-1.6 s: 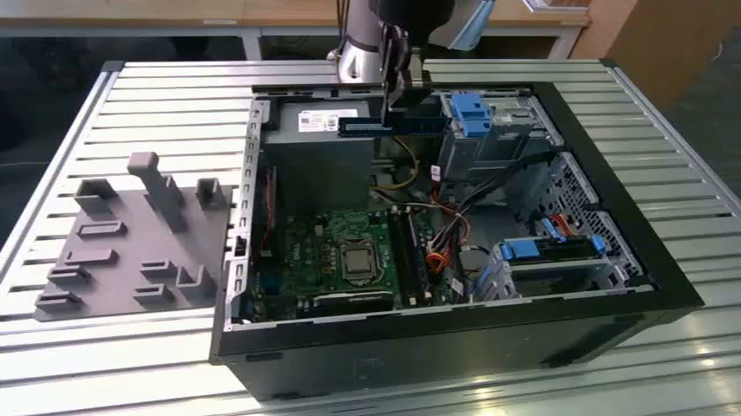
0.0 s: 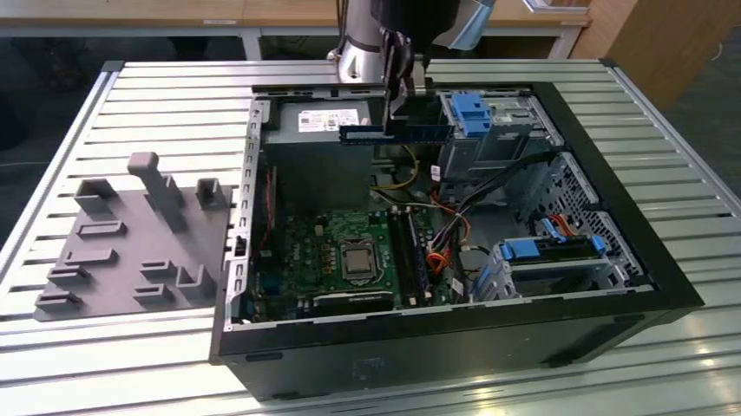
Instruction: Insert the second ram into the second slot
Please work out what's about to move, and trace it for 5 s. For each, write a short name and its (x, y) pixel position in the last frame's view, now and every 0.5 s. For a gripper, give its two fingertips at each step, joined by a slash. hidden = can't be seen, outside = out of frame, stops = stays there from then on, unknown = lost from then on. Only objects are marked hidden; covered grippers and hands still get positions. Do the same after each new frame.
blue RAM stick: (396, 134) (397, 137) (397, 140) (398, 142) (398, 145) (398, 146) (400, 146) stops

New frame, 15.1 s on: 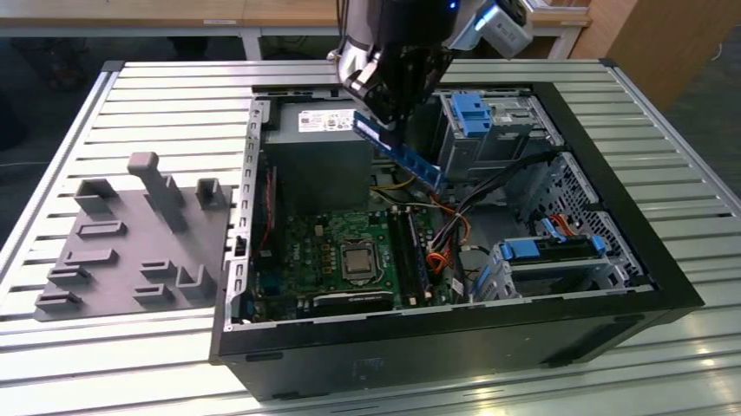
blue RAM stick: (397, 151) (397, 151) (397, 152) (397, 153) (398, 160) (398, 166) (399, 172) (400, 177) (400, 183) stops
gripper: (394, 142)/(393, 142) (394, 140)/(393, 141) (394, 140)/(392, 140) (394, 142)/(393, 143) (395, 149)/(394, 149) (396, 157)/(395, 157) (397, 165)/(396, 166) (399, 173)/(397, 173) stops

